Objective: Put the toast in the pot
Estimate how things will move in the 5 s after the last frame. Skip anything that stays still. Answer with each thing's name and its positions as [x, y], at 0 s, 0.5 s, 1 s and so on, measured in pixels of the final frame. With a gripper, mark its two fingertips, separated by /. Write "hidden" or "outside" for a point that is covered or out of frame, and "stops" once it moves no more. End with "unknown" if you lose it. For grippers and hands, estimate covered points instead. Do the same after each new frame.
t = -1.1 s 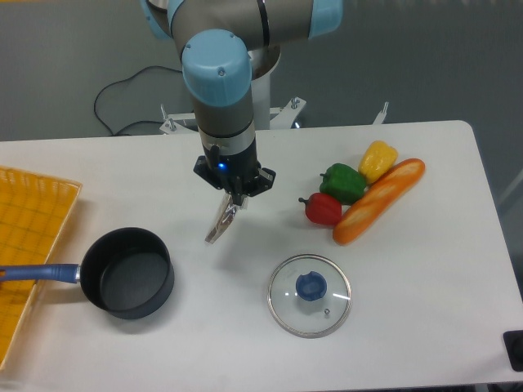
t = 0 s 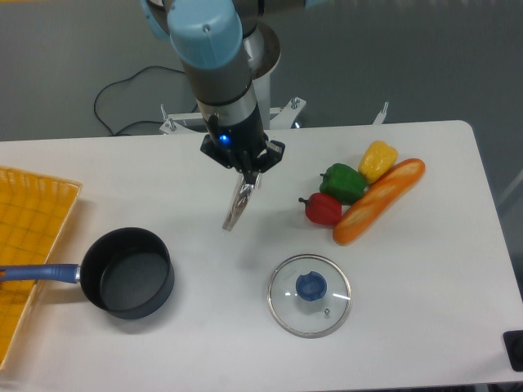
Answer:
plastic-wrapped toast slice: [241, 201] [234, 191] [216, 205] [194, 221] [172, 225] [152, 231] [146, 243] [143, 256] [145, 255] [146, 258] [146, 262]
gripper: [253, 180]/[253, 180] [249, 164]/[249, 164] [222, 188]/[222, 188] [205, 209]/[205, 209] [177, 211]/[177, 211] [150, 219]/[150, 219] [141, 240]/[141, 240] [139, 250]/[139, 250] [141, 255]/[141, 255] [145, 257]/[145, 257] [139, 255]/[139, 255]

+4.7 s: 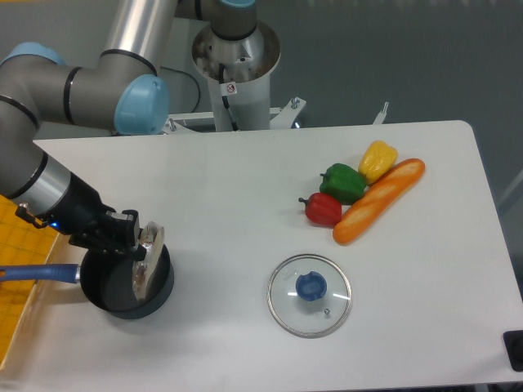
plastic-wrapped toast slice: [147, 261] [145, 262] [143, 264] [142, 265] [141, 267] [120, 264] [138, 272] stops
gripper: [143, 256]/[143, 256] [139, 256]/[139, 256] [139, 257]/[139, 257] [139, 261]/[139, 261] [136, 265]/[136, 265] [112, 261]/[112, 261] [95, 255]/[88, 256] [94, 245]/[68, 247] [102, 250]/[71, 252] [130, 262]/[88, 258] [187, 275]/[144, 264]

